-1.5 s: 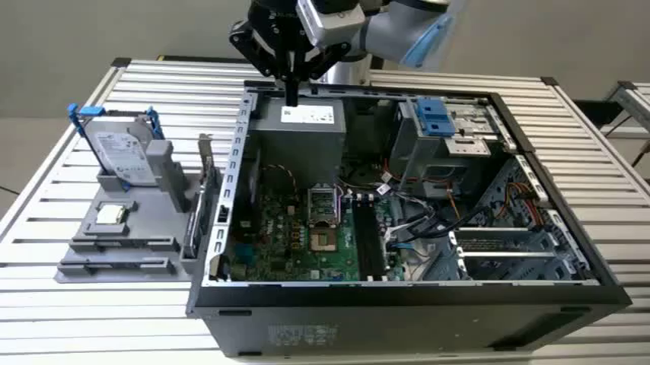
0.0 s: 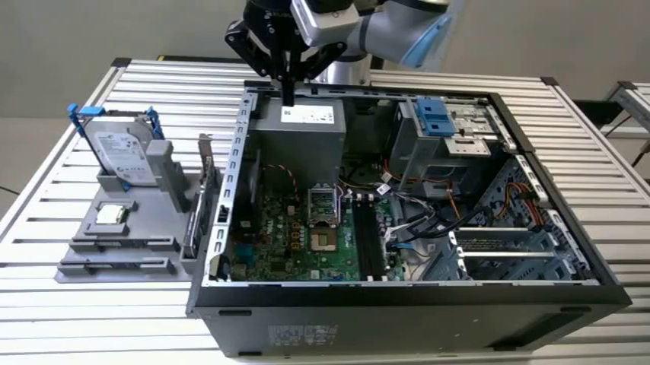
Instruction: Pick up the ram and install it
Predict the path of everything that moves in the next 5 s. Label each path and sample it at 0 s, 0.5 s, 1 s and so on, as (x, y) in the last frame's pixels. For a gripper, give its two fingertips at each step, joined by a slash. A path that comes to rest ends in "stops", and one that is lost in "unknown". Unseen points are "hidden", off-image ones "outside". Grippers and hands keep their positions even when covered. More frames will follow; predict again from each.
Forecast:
gripper: (291, 102)/(291, 102) (289, 102)/(289, 102) (286, 102)/(286, 102) (286, 102)/(286, 102) (282, 102)/(282, 102) (278, 102)/(278, 102) (275, 102)/(275, 102) (271, 102)/(271, 102) (267, 102)/(267, 102) (263, 102)/(263, 102) (259, 101)/(259, 101)

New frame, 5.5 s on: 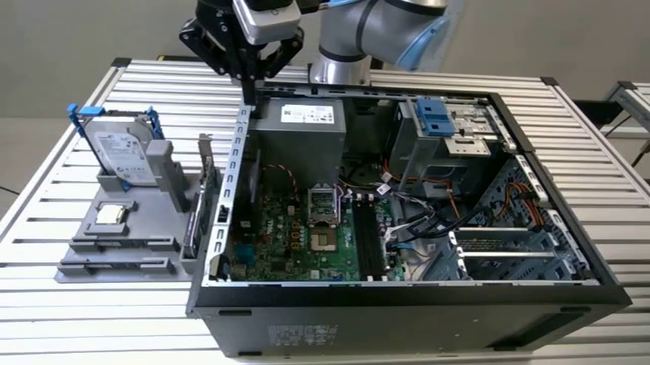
gripper: (255, 101)/(255, 101) (250, 101)/(250, 101) (244, 101)/(244, 101) (238, 100)/(238, 100) (232, 100)/(232, 100) (227, 100)/(227, 100) (221, 100)/(221, 100) (217, 100)/(217, 100) (212, 99)/(212, 99) (206, 99)/(206, 99) (201, 99)/(201, 99)

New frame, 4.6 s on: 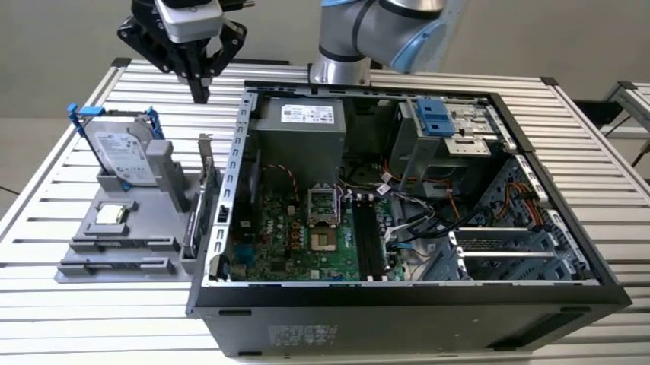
gripper: (205, 99)/(205, 99) (200, 99)/(200, 99) (194, 99)/(194, 99) (189, 99)/(189, 99) (183, 99)/(183, 99) (176, 98)/(176, 98) (171, 98)/(171, 98) (165, 98)/(165, 98) (159, 98)/(159, 98) (153, 98)/(153, 98) (147, 97)/(147, 97)

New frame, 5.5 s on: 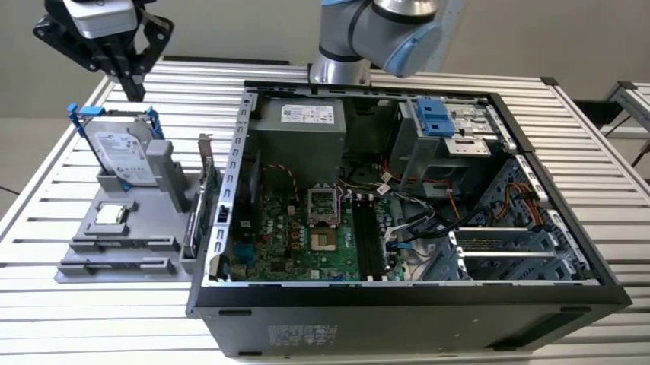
gripper: (140, 97)/(140, 97) (133, 97)/(133, 97) (125, 97)/(125, 97) (118, 97)/(118, 97) (111, 97)/(111, 97) (104, 96)/(104, 96) (99, 96)/(99, 96) (98, 96)/(98, 96) (97, 97)/(97, 97) (95, 99)/(95, 99) (94, 102)/(94, 102)

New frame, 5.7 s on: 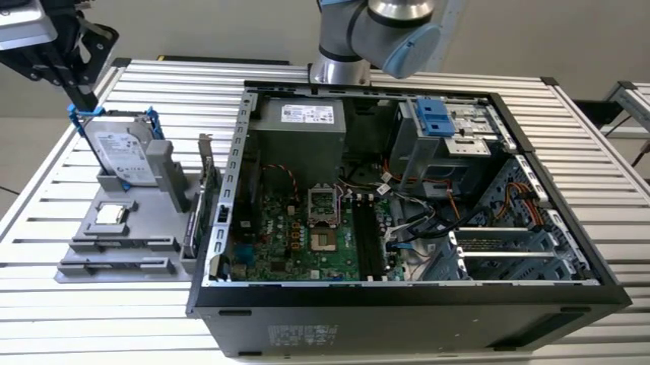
gripper: (91, 107)/(91, 107) (88, 110)/(88, 110) (86, 114)/(86, 114) (83, 119)/(83, 119) (80, 124)/(80, 124) (77, 128)/(77, 128) (73, 133)/(73, 133) (70, 138)/(70, 138) (67, 144)/(67, 144) (63, 149)/(63, 149) (60, 154)/(60, 154)

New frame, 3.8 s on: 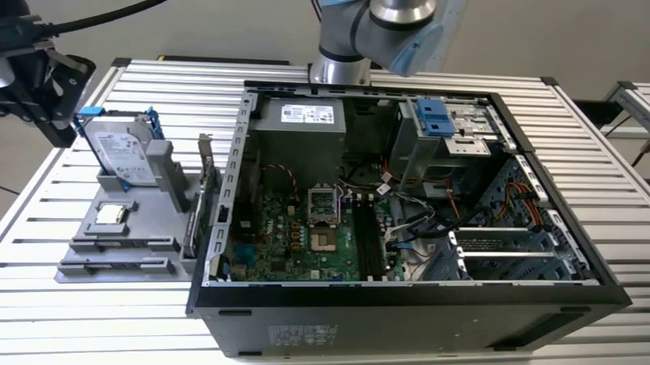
gripper: (68, 141)/(68, 141) (65, 147)/(65, 147) (62, 152)/(62, 152) stops

